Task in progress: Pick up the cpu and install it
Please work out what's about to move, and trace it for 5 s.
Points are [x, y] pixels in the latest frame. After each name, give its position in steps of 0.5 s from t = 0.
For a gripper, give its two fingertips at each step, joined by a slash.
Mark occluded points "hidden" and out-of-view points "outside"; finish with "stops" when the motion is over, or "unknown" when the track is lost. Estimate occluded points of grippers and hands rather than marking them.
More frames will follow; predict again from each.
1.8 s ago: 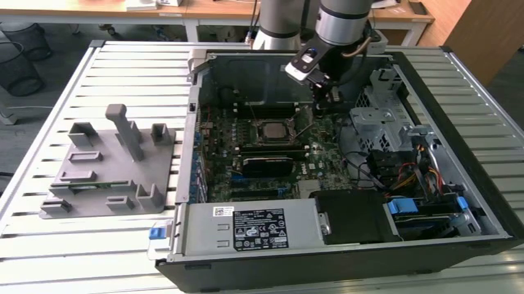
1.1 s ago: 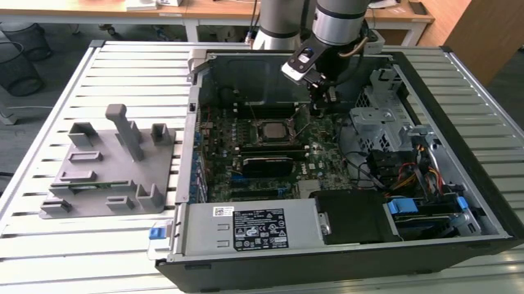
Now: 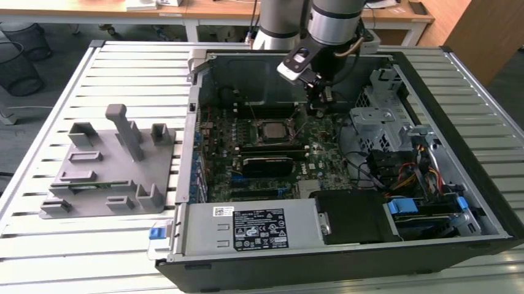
metal CPU socket lever: [300, 128] [298, 128] [297, 127] [296, 127] [295, 126] [293, 126] [292, 126] [291, 126] stops
gripper: [310, 117]/[310, 117] [307, 118]/[307, 117] [305, 118]/[305, 118] [303, 118]/[303, 118] [301, 118]/[301, 118] [299, 118]/[299, 118] [298, 118]/[298, 118] [296, 118]/[296, 118] [293, 118]/[293, 118] [289, 119]/[289, 119] [285, 120]/[285, 119]

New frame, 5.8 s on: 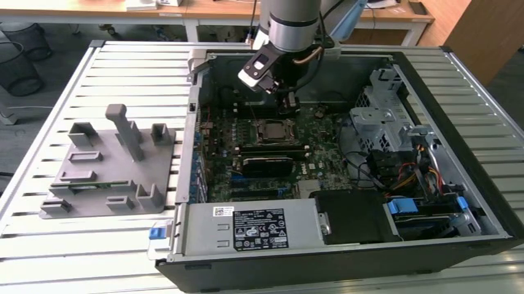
metal CPU socket lever: [285, 127] [284, 127] [283, 128] [281, 129] [280, 131] [279, 132] [278, 133] stops
gripper: [281, 122]/[280, 122] [279, 124]/[279, 123] [276, 124]/[276, 124] [272, 125]/[272, 125] [269, 126]/[269, 126] [267, 127]/[267, 127] [266, 129]/[266, 129] stops

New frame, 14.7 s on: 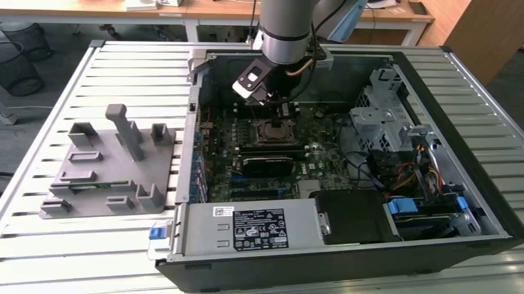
gripper: [275, 130]/[275, 129] [275, 129]/[275, 129] [276, 128]/[276, 128] [276, 126]/[276, 126] [277, 123]/[277, 123] [277, 118]/[277, 118] [278, 114]/[278, 114] [279, 111]/[279, 110] stops

